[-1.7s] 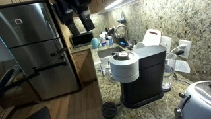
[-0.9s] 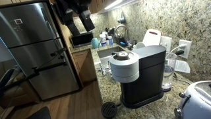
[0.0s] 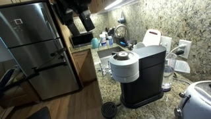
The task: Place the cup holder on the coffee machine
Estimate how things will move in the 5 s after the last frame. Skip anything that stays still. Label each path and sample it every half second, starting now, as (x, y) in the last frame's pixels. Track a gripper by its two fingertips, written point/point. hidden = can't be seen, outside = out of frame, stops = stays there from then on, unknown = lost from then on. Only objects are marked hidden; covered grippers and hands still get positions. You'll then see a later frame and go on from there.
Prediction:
gripper: (92, 29)/(78, 35) (95, 36)/(82, 40) (104, 43)/(91, 46) (120, 46)/(104, 47) (126, 64)/(106, 61) (115, 80)/(91, 70) (101, 83)/(77, 69) (100, 81)/(77, 66) (97, 87)/(75, 70) (92, 113)/(67, 87) outside/(64, 95)

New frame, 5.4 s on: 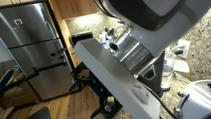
gripper: (93, 114)/(74, 91) (105, 109)/(88, 88) (115, 107)/(99, 88) (118, 114)/(102, 95) (117, 115)/(102, 96) outside/(107, 103) outside/(114, 103) outside/(113, 105) outside/(109, 108) outside/(104, 111) outside/(109, 105)

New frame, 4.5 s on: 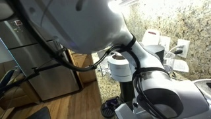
gripper: outside/(104, 111) outside/(109, 104) outside/(112, 104) outside/(112, 104) outside/(111, 107) outside/(109, 109) outside/(108, 109) outside/(104, 109) outside/(104, 105) outside/(102, 106) outside/(101, 106)

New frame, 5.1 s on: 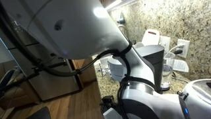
round black slotted cup holder: (109, 110) (109, 110) (109, 110) (109, 109) (108, 107) (107, 105) (105, 104) (105, 100) (108, 98) (109, 99) (106, 103)
gripper: outside/(101, 106) (110, 118)/(102, 104) outside/(102, 104) (111, 118)/(102, 104) (112, 116)/(104, 102) (110, 113)/(106, 106) (108, 110)/(106, 107) (107, 106)/(105, 103) (110, 105)/(109, 102) (112, 105)/(111, 102) (110, 110)/(108, 107)

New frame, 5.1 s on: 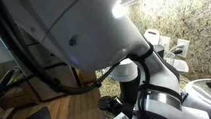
round black slotted cup holder: (106, 103) (106, 103) (108, 100) (109, 99) (109, 100) (109, 100) (109, 98) (107, 98) (105, 99) (107, 98) (107, 99)
gripper: (109, 111)/(108, 107) (109, 110)/(108, 107) (112, 107)/(110, 104) (113, 106)/(111, 103) (113, 107)/(111, 104) (112, 107)/(111, 104) (112, 105)/(110, 102) (110, 105)/(108, 102) (107, 107)/(106, 104) (109, 106)/(108, 103) (109, 106)/(108, 103)

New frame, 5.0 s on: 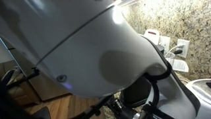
round black slotted cup holder: (107, 99) (107, 99) hidden hidden hidden (112, 98) (112, 97) (112, 97) (112, 97) (110, 96) (109, 95)
gripper: (109, 106)/(108, 103) (109, 106)/(108, 103) (111, 107)/(110, 104) (113, 106)/(112, 103) (113, 106)/(112, 103) (113, 105)/(112, 102) (113, 105)/(112, 102) (114, 105)/(112, 102) (114, 105)/(113, 102) (111, 104)/(110, 101) (111, 103)/(110, 100)

